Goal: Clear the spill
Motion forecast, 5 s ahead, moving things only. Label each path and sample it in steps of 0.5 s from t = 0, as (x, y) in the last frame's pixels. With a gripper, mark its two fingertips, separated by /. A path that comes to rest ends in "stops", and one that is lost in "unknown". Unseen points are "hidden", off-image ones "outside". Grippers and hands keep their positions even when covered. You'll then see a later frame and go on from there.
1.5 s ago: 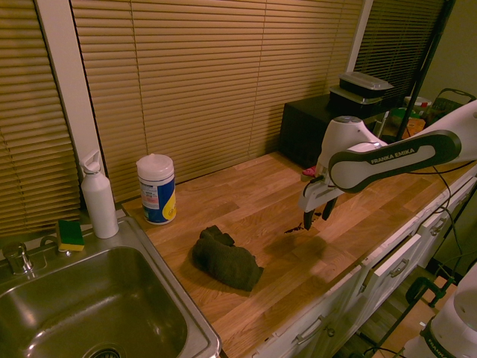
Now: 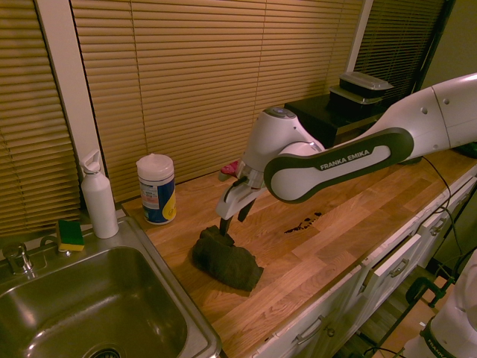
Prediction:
dark green cloth: (227, 260) (227, 260) (227, 260) (227, 260) (228, 257) (233, 252) (239, 247) (262, 237) (287, 227) (308, 216) (326, 208)
gripper: (243, 218)/(226, 231) (224, 231)/(206, 247) (227, 240)/(209, 256) (225, 242)/(207, 257) (224, 241)/(212, 250) (224, 240)/(220, 242) (239, 232)/(236, 234) (270, 223)/(267, 224) (294, 213)/(291, 214) (315, 204)/(312, 205) (336, 198)/(333, 199)

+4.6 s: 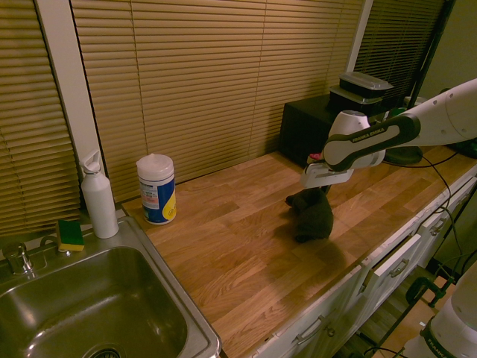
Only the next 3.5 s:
dark green cloth: (312, 214) (330, 207) (311, 217) (289, 228) (267, 238) (250, 244) stops
gripper: (319, 203)/(316, 204) (337, 198)/(335, 198) (320, 202)/(317, 202) (291, 216)/(288, 217) (260, 226)/(257, 227) (239, 231)/(236, 233) (238, 232)/(234, 234) (245, 217)/(231, 223)

